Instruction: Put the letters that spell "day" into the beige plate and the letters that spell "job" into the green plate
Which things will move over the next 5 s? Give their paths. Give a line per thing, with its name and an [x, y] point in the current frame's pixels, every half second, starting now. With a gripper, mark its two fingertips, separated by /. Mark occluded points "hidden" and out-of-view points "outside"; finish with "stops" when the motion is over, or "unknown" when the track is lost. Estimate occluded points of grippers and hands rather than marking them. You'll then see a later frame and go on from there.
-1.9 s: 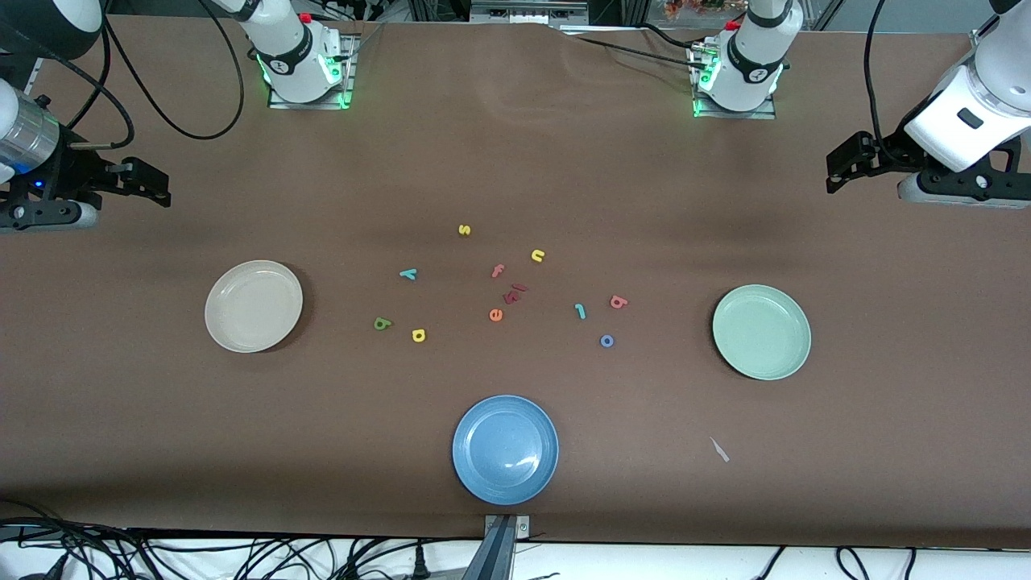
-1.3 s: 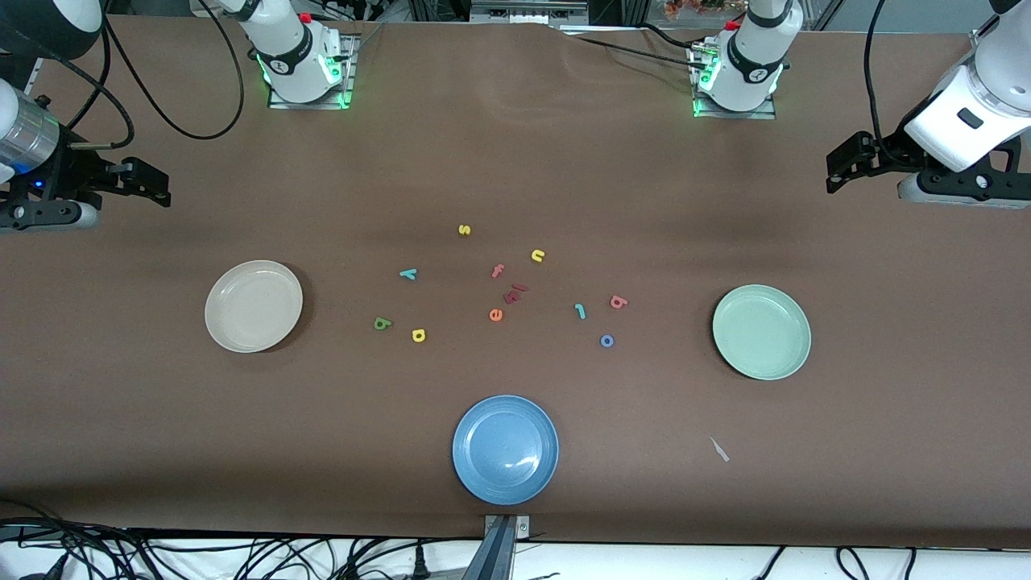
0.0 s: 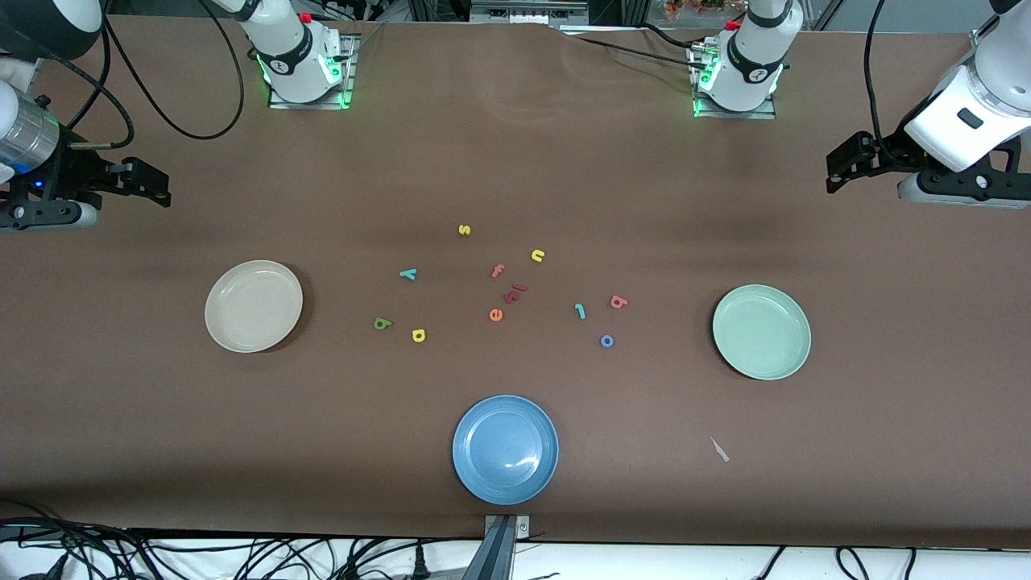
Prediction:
robot's left gripper: [830, 188]/[894, 193] [830, 188]/[894, 193] [830, 188]/[894, 193] [830, 188]/[894, 193] [822, 192]/[886, 197] [758, 208]/[816, 219] [699, 247]/[752, 262] [643, 293]/[688, 308] [616, 295]/[658, 302] [602, 295]/[637, 293] [604, 296]/[636, 294]
robot's right gripper: [104, 204]/[166, 202] [103, 204]/[166, 202] [103, 204]/[166, 202] [103, 204]/[166, 202] [103, 204]/[166, 202] [104, 204]/[166, 202] [135, 208]/[195, 202] [195, 225]/[252, 214] [267, 252]/[320, 243] [321, 292]/[368, 283] [341, 315]/[382, 295]

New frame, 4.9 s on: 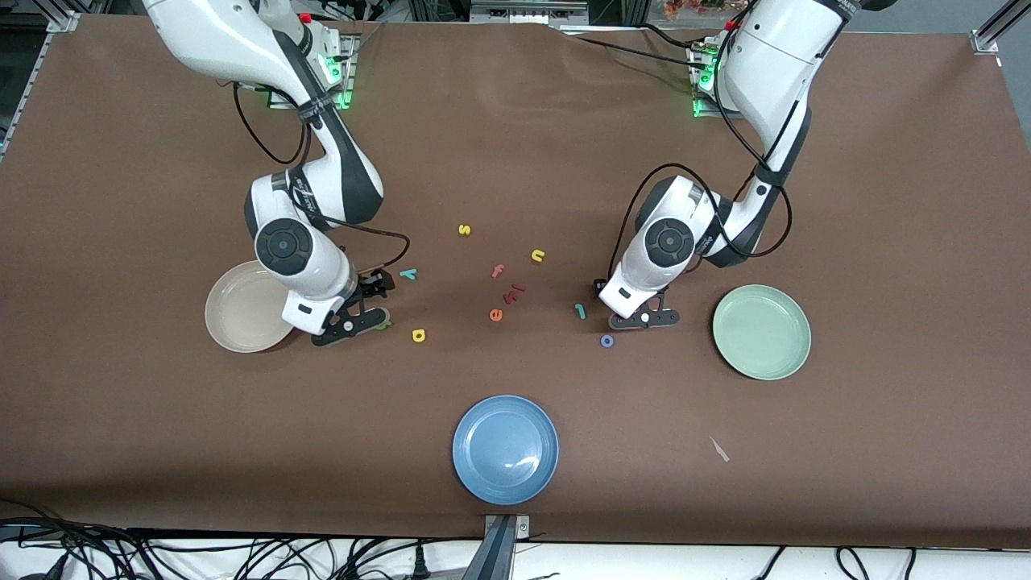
green letter a: [382, 324] hidden hidden hidden hidden hidden hidden hidden hidden [271, 316] [271, 316]
robot's left gripper: [603, 295]/[636, 293] [607, 297]/[634, 297] [610, 297]/[626, 298] [610, 298]/[626, 299] [655, 307]/[672, 309] [738, 317]/[754, 322] [728, 317]/[748, 322] [710, 315]/[751, 330] [639, 311]/[680, 330] [591, 315]/[631, 333] [591, 328]/[624, 345]
robot's right gripper: [338, 310]/[381, 294] [348, 330]/[381, 301] [362, 339]/[388, 305] [363, 339]/[385, 307] [372, 334]/[385, 314] [376, 329]/[383, 319] [375, 326]/[382, 315] [328, 315]/[337, 306] [254, 306]/[266, 300] [243, 307]/[270, 297] [280, 303]/[325, 296]

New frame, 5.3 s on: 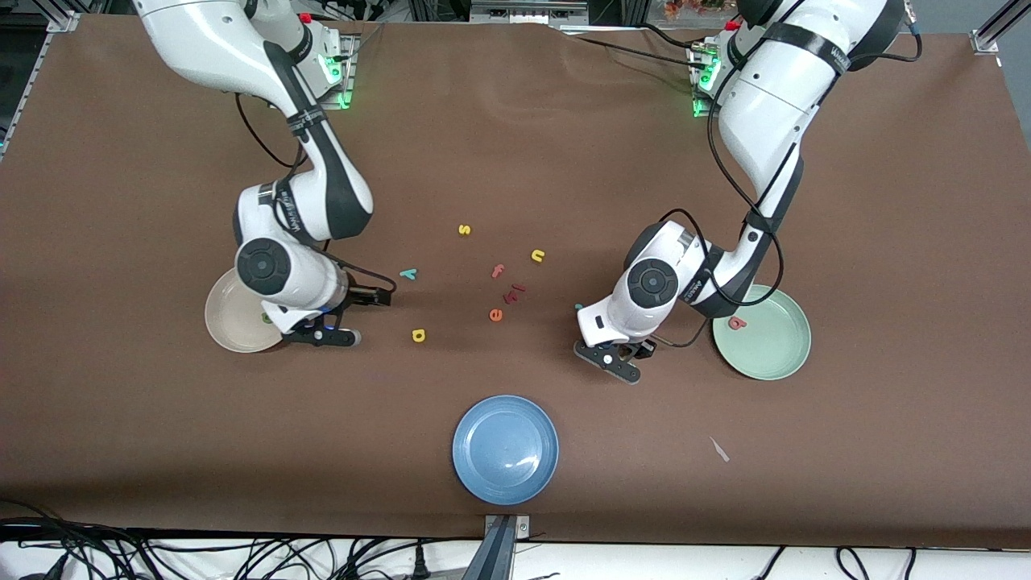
yellow letter d: [419, 335] [419, 335] [419, 335] [419, 335] [419, 335] [419, 335] [419, 335] hidden [312, 308] [264, 298] hidden
robot's left gripper: [600, 338]/[622, 350] [605, 342]/[616, 348] [637, 348]/[649, 354] [726, 339]/[738, 345] [771, 326]/[782, 333] [757, 319]/[784, 336] [692, 304]/[734, 323] [603, 299]/[647, 299] [567, 307]/[608, 302] [567, 312]/[589, 309] [565, 309]/[582, 307]
robot's right gripper: [335, 297]/[378, 301] [383, 300]/[424, 310] [391, 317]/[433, 324] [397, 325]/[439, 327] [396, 331]/[437, 329] [409, 332]/[427, 331] [414, 330]/[426, 330] [385, 325]/[397, 324] [321, 307]/[334, 305] [260, 298]/[272, 294] [240, 306]/[263, 292]

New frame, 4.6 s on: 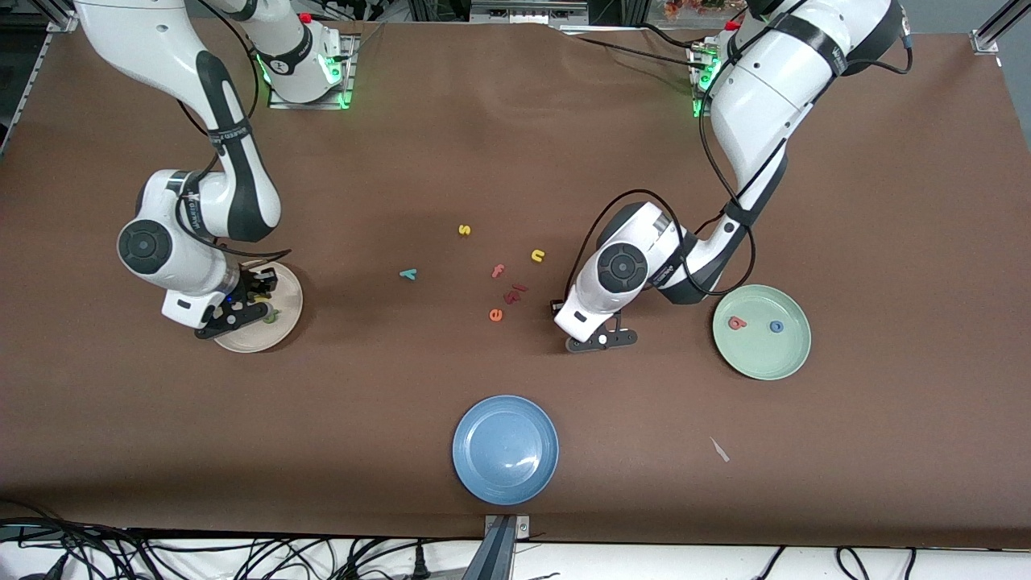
robot's left gripper: [566, 312]/[588, 309] [567, 309]/[581, 308] [591, 314]/[597, 313] [671, 317]/[678, 316] [746, 324]/[753, 324] [773, 332]/[779, 334] [760, 331]/[766, 333] [744, 328]/[770, 332] [755, 331]/[800, 341] [801, 281]/[861, 293] [833, 254]/[898, 265]
robot's right gripper: [254, 299]/[267, 294] [240, 307]/[266, 290] [285, 310]/[315, 276] [337, 317]/[356, 278] [377, 309]/[391, 270] [399, 297]/[410, 259] [402, 291]/[411, 265] [405, 284]/[408, 274] [374, 290]/[380, 280] [293, 293]/[303, 287] [268, 296]/[281, 292]

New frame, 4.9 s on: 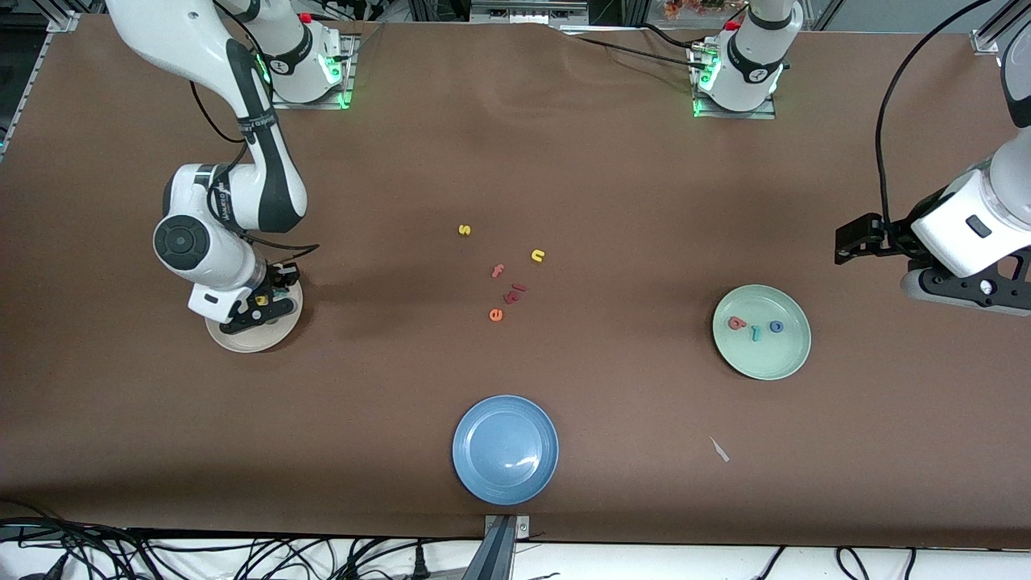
robot's left gripper: [838, 258]/[905, 269] [839, 250]/[897, 255] [864, 211]/[927, 213] [858, 210]/[921, 212] [862, 209]/[925, 212] [865, 209]/[928, 212] [865, 209]/[928, 212] [867, 209]/[931, 212] [883, 208]/[948, 213] stops
robot's right gripper: [273, 292]/[284, 288] [250, 304]/[285, 294] [273, 281]/[320, 274] [286, 255]/[336, 249] [251, 223]/[308, 216] [156, 188]/[220, 188] [117, 180]/[175, 186] [105, 191]/[167, 193] [108, 197]/[170, 196] stops

